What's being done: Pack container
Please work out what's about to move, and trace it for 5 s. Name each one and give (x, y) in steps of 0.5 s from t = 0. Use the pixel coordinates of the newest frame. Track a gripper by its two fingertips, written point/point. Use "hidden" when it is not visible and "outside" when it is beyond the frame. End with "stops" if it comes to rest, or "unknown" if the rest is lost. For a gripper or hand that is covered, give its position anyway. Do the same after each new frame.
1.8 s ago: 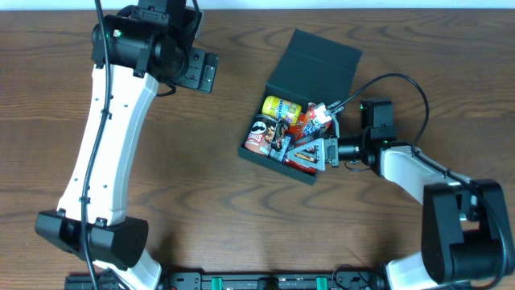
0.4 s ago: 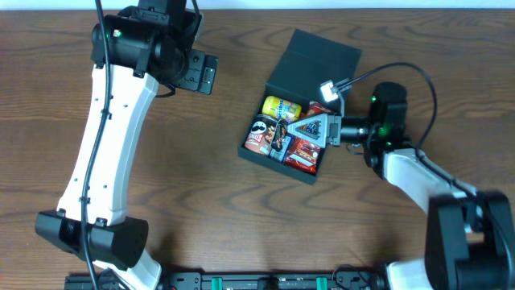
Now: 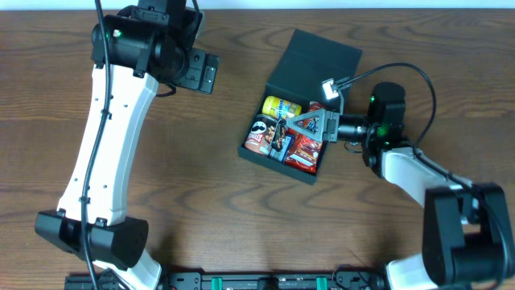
robot's left gripper: (165, 65)/(208, 77) (165, 65)/(209, 77) (165, 65)/(209, 77) (166, 64)/(209, 75) (139, 43)/(180, 45) (156, 46)/(196, 51) (189, 38)/(218, 37) (259, 62)/(279, 58) (262, 75)/(284, 70) (286, 82)/(308, 82) (295, 77)/(311, 88)
robot's right gripper: (289, 122)/(293, 123) (292, 118)/(295, 123) (291, 118)/(295, 125) (297, 107)/(296, 104) (314, 112)/(313, 97) (333, 113)/(356, 120) (362, 103)/(406, 113) (378, 125)/(421, 146) (381, 135)/(424, 156) (382, 135)/(425, 157) (386, 136)/(429, 158)

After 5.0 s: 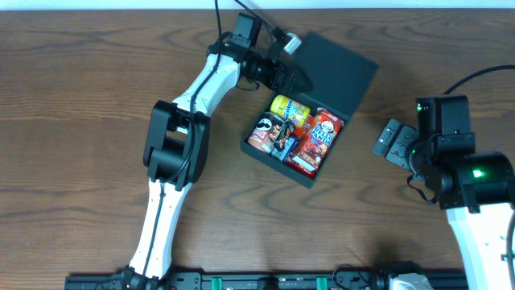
dark green lidded box: (309, 110) (311, 121) (304, 137) (297, 148) (296, 150) (296, 150) (295, 152) (295, 153) (297, 146) stops
red Hello Panda snack pack: (315, 143) (318, 152) (319, 156) hidden hidden hidden hidden hidden hidden hidden hidden
robot's left gripper: (295, 77)/(311, 88) (297, 71)/(309, 92) (293, 88)/(303, 110) (269, 97)/(283, 130) (218, 131)/(252, 162) (201, 177)/(237, 194) (202, 186)/(237, 202) (220, 176)/(252, 192) (231, 156)/(262, 173) (226, 152)/(259, 171) (192, 113)/(230, 124)
robot's right gripper: (386, 136)/(429, 158) (387, 135)/(430, 156) (389, 129)/(433, 149) (390, 122)/(437, 141) (326, 139)/(370, 142) (301, 140)/(340, 139) (290, 151)/(329, 147) (290, 147)/(329, 144) (290, 145)/(329, 142) (295, 146)/(334, 143) (342, 157)/(386, 169)

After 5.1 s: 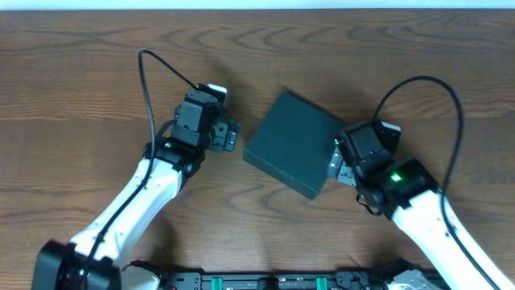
dark green lidded box: (297, 144) (292, 139) (287, 135) (278, 131) (272, 130) (268, 129) stops
robot's left gripper: (196, 114)/(232, 124) (205, 125)/(238, 135) (205, 139)/(239, 147) (201, 152)/(235, 154) (193, 148)/(228, 152) (186, 144)/(221, 148) (163, 153)/(205, 162) (131, 199)/(177, 206) (130, 204)/(176, 212) stops
robot's right gripper: (343, 159)/(385, 173) (348, 157)/(383, 175) (342, 133)/(376, 152) (326, 121)/(359, 139) (318, 121)/(351, 140) (315, 125)/(348, 143) (338, 136)/(383, 142) (373, 175)/(421, 170) (369, 203)/(417, 198) (371, 206)/(417, 204) (360, 215)/(402, 211)

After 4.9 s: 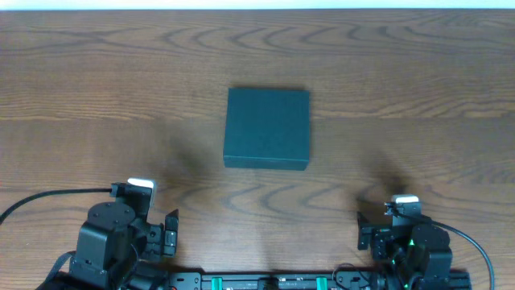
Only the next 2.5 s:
robot's left gripper: (130, 204)/(176, 212) (130, 204)/(176, 212) (138, 210)/(180, 216) (154, 214)/(192, 226) stops

